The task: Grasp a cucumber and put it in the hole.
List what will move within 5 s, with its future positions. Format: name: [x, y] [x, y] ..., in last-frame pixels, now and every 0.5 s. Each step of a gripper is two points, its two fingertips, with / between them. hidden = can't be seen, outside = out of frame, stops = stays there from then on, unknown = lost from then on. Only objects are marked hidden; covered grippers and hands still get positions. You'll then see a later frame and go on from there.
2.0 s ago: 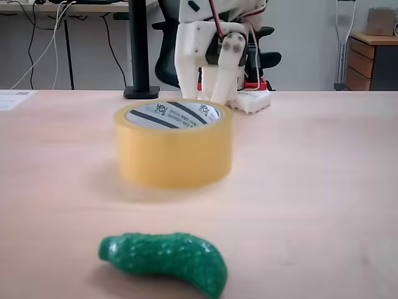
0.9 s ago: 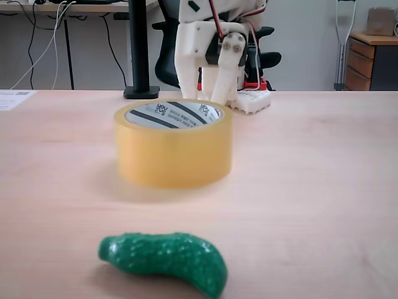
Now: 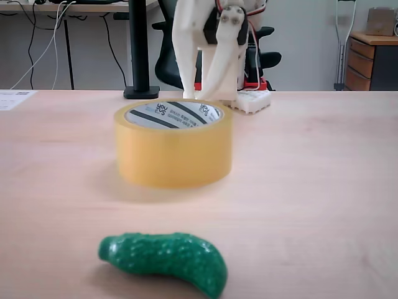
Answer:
green toy cucumber: [169, 257] [169, 257] [169, 257] [169, 257] [169, 257] [169, 257] [169, 257] [169, 257] [169, 257] [170, 257] [171, 248]
gripper: [191, 104]/[191, 104] [185, 43]/[185, 43] outside outside [143, 78]/[160, 82] [151, 165]/[204, 172] [150, 203]/[206, 207] [165, 247]/[220, 245] [163, 265]/[217, 261] [169, 267]/[204, 262] [166, 264]/[193, 258]

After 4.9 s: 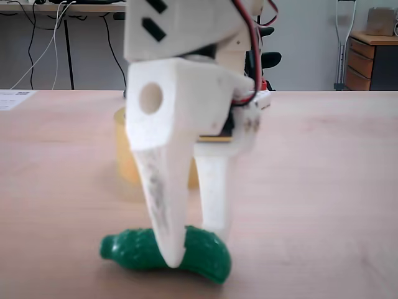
green toy cucumber: [171, 250] [170, 240] [172, 234] [171, 183] [169, 132] [168, 82] [164, 15] [161, 5] [170, 4] hidden hidden
gripper: [167, 265]/[195, 259] [152, 256]/[176, 250] [152, 249]/[168, 245] [152, 227]/[166, 222] [156, 195]/[170, 191] [159, 101]/[174, 101] [153, 33]/[168, 35] [152, 21]/[167, 23] [163, 25]/[177, 26] [159, 9]/[250, 21] [160, 2]/[235, 14]

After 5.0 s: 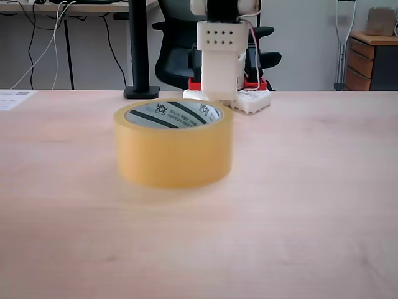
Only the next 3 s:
gripper: [160, 2]/[235, 14] [179, 21]/[203, 23] [190, 61]/[195, 62] [193, 100]/[193, 100] [198, 122]/[199, 122] [206, 128]/[206, 128] [206, 128]/[206, 128]

